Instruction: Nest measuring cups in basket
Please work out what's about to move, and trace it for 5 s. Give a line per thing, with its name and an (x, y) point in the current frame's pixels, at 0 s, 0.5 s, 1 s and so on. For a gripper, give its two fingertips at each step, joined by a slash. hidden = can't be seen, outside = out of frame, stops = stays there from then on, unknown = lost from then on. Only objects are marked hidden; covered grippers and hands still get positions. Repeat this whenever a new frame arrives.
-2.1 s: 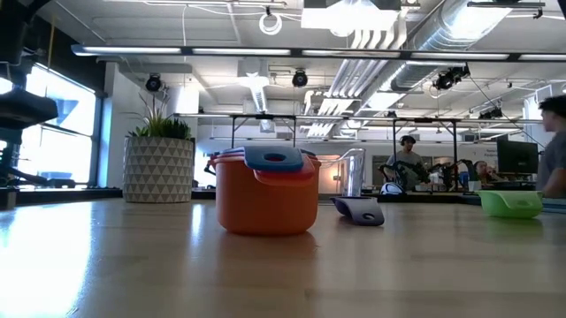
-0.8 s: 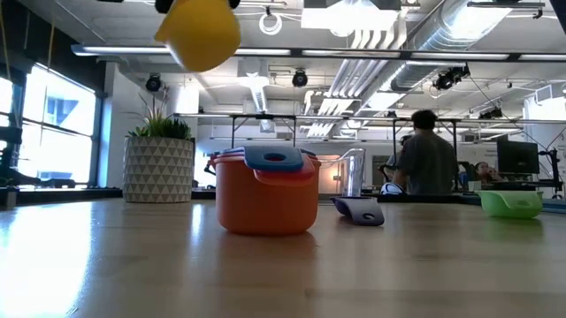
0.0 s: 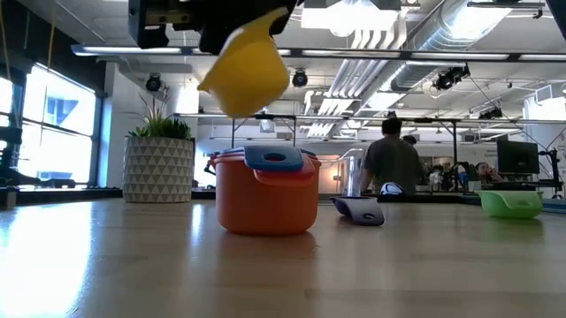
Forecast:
orange measuring cup: (266, 196) (266, 196) (254, 195) (247, 195) stops
red measuring cup: (266, 184) (266, 184) (254, 184) (249, 183) stops
blue measuring cup: (267, 174) (267, 174) (255, 175) (250, 176) stops
yellow measuring cup: (246, 70) (249, 110) (254, 132) (249, 151) (247, 161) (247, 164) (248, 168) stops
robot's left gripper: (278, 70)/(278, 70) (283, 106)/(282, 106) (287, 123)/(287, 123) (277, 130)/(277, 131) (283, 130)/(274, 133) (219, 109)/(211, 107) (198, 104)/(192, 99) (193, 146)/(188, 142) (225, 167)/(222, 163) (234, 161)/(231, 157) (214, 111)/(209, 107)
robot's right gripper: (290, 0)/(296, 4) (291, 1)/(297, 5) (291, 1)/(297, 5) (291, 2)/(298, 5) (291, 2)/(297, 5) (297, 11)/(303, 14) (296, 16)/(302, 19) (295, 15)/(301, 18) (295, 15)/(300, 18) (294, 15)/(300, 18) (295, 6)/(301, 11)

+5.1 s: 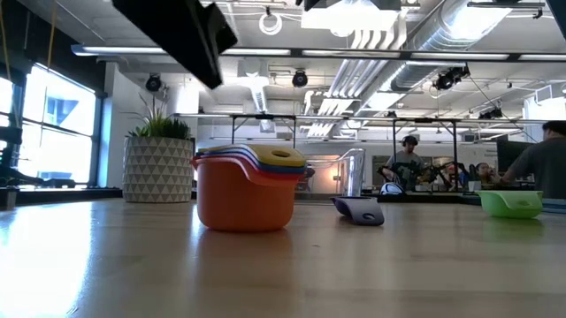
green measuring cup: (510, 204) (510, 204) (510, 204) (510, 204) (510, 204) (510, 204) (510, 204) (510, 202) (509, 201) (496, 190) (434, 145)
robot's left gripper: (221, 87)/(217, 83) (206, 20)/(202, 17) (180, 21)/(176, 19) (158, 54)/(155, 53) (160, 67)/(158, 66) (165, 72)/(164, 71) (171, 75)/(170, 74) stops
robot's right gripper: (298, 5)/(305, 9) outside (354, 44)/(363, 46) (421, 95)/(433, 94) (460, 131)/(481, 126) (479, 162)/(501, 158) (474, 185)/(494, 182) (479, 195)/(496, 192) (488, 193)/(489, 193) (474, 180)/(474, 180) (422, 129)/(422, 129)

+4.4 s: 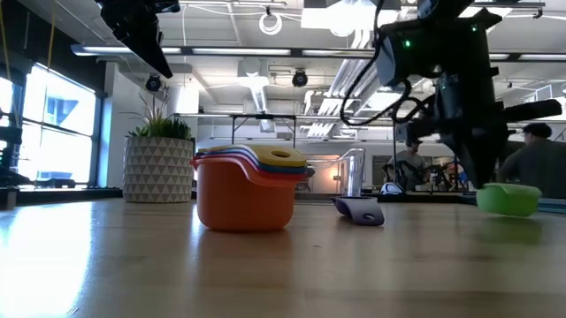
green measuring cup: (508, 200) (447, 154) (385, 108) (290, 87) (256, 89) (252, 118) (255, 121) (253, 127) (250, 137) (248, 149) (247, 160)
robot's left gripper: (171, 76)/(170, 76) (170, 77)/(170, 76) (152, 81)/(150, 80) (132, 88)/(130, 87) stops
robot's right gripper: (482, 188)/(483, 188) (434, 142)/(434, 142) (366, 95)/(366, 95) (277, 71)/(277, 71) (237, 70)/(237, 70) (230, 102)/(230, 102) (233, 106)/(233, 106) (233, 106)/(233, 106) (224, 103)/(243, 111) (155, 83)/(185, 101) (203, 124)/(232, 135)

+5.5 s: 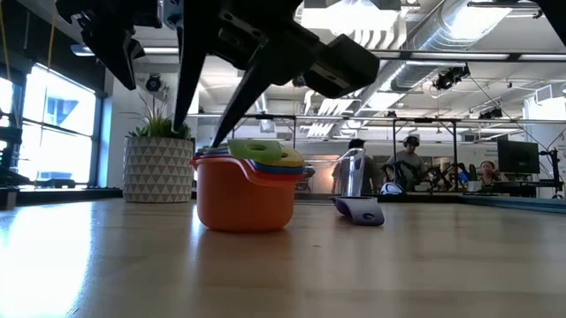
robot's left gripper: (133, 88)/(131, 87) (133, 88)/(131, 87) (133, 88)/(132, 87) (133, 88)/(132, 87) (133, 88)/(132, 87) (133, 88)/(132, 87) (133, 88)/(133, 87) (139, 87)/(139, 85) stops
robot's right gripper: (183, 134)/(213, 146) (184, 123)/(213, 136) (279, 87)/(302, 93) (364, 78)/(386, 80) (461, 78)/(479, 77) outside outside outside outside outside (547, 161)/(548, 161)

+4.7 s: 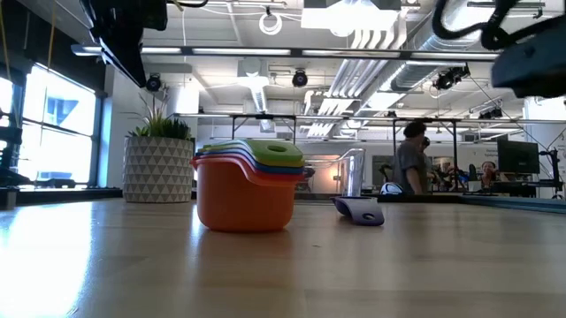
teal measuring cup: hidden (478, 129) (418, 118) (344, 105) (270, 92) (267, 110) (271, 121) (269, 122) (266, 137) (263, 153) (262, 153)
robot's right gripper: outside (460, 137)/(461, 137) (332, 74)/(332, 74) (254, 17)/(254, 17) (229, 59)/(229, 59) (240, 97)/(240, 97) (240, 111)/(240, 111) (237, 110)/(239, 111) (233, 100)/(247, 110) (316, 107)/(329, 114) (319, 151)/(334, 156)

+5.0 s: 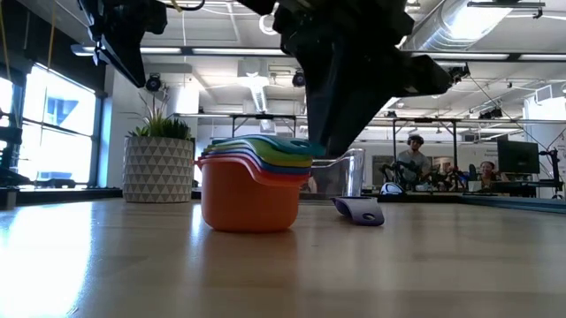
purple measuring cup: (358, 210) (358, 210) (358, 210) (358, 210) (358, 210) (358, 210) (358, 210) (340, 181) (305, 128) (271, 74) (258, 73)
robot's right gripper: (320, 150)/(334, 155) (307, 150)/(322, 156) (321, 153)/(336, 157) (312, 159)/(326, 161) (328, 166)/(341, 167) (327, 168)/(338, 167) (332, 193)/(343, 192) (340, 206)/(348, 204) (344, 190)/(344, 190) (265, 73)/(265, 73) (240, 64)/(240, 64)

